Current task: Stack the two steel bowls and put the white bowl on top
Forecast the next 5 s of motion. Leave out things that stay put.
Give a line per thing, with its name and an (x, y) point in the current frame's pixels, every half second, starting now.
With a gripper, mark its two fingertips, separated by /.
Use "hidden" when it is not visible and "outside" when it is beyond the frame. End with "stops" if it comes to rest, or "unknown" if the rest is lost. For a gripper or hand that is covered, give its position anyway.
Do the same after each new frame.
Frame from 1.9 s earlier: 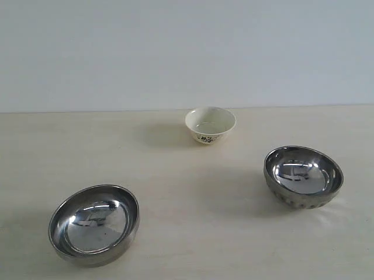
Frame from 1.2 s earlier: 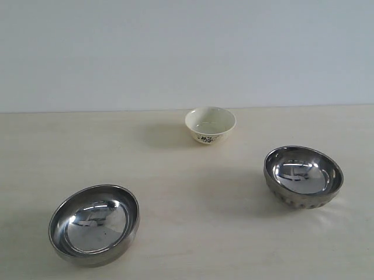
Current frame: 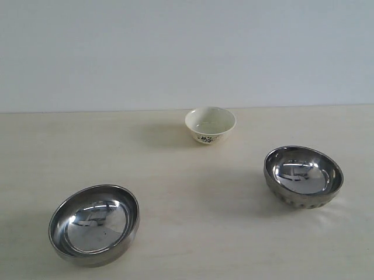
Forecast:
robot's left gripper: outside outside outside outside outside/(20, 181) (12, 202)/(47, 193) (27, 223)/(60, 214) (45, 233)/(77, 226) (44, 232)/(73, 227) (43, 232)/(71, 227) (61, 228)/(63, 228)

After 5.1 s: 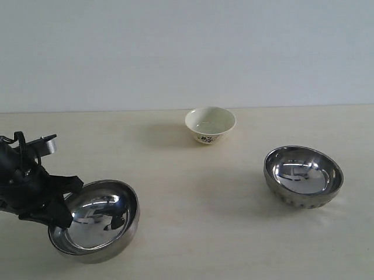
smooth steel bowl: (94, 221) (87, 192) (115, 177) (145, 191) (169, 197) (177, 209) (177, 210) stops
robot's left gripper: (66, 226)/(68, 226) (59, 197)/(61, 197) (81, 177)/(83, 177) (114, 195)/(116, 195) (141, 197)/(144, 197) (150, 210)/(152, 210) (149, 211)/(151, 211) (141, 211)/(164, 210) (134, 208)/(157, 209) (132, 195)/(155, 196) (132, 212)/(155, 213)

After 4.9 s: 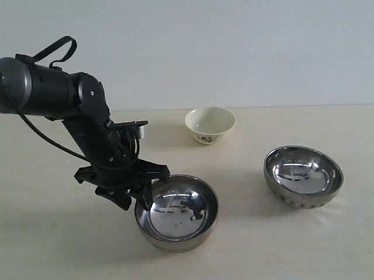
smooth steel bowl: (177, 213) (177, 213) (176, 197) (176, 194) (177, 197) stops
robot's left gripper: (133, 209)/(155, 210) (137, 206)/(156, 207) (151, 195)/(153, 195) (152, 193)/(154, 193) (151, 201)/(156, 201) (140, 188)/(167, 188) (118, 168)/(121, 168) (67, 170)/(69, 169) (28, 253)/(30, 252) outside outside

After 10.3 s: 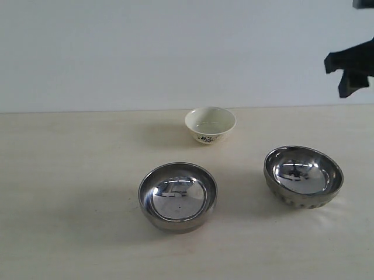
dimpled steel bowl: (303, 177) (303, 177) (302, 176) (298, 171) (294, 166) (282, 154) (242, 146) (209, 141) (196, 148) (184, 170) (179, 185)
robot's right gripper: (341, 95)/outside (321, 161)/(352, 162) (316, 176)/(344, 179) (324, 178)/(326, 178) (323, 166)/(324, 166) (311, 162)/(311, 163) (268, 151)/(269, 151) (241, 147)/(241, 147) (215, 147)/(216, 147) (216, 174)/(217, 174) (210, 185)/(211, 185)

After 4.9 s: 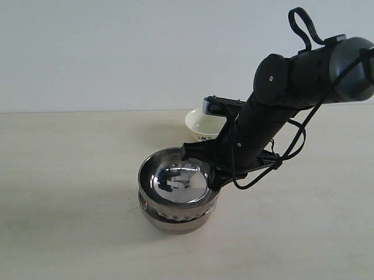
dimpled steel bowl: (179, 184) (180, 188) (180, 192) stops
robot's right gripper: (210, 185)/(210, 185) (212, 186)/(213, 186) (202, 184)/(223, 185) (212, 183)/(213, 183) (211, 182)/(213, 182) (201, 183)/(222, 184) (217, 156)/(239, 154) (248, 125)/(269, 126) (227, 108)/(245, 109) (231, 117)/(247, 119) (220, 130)/(235, 134)

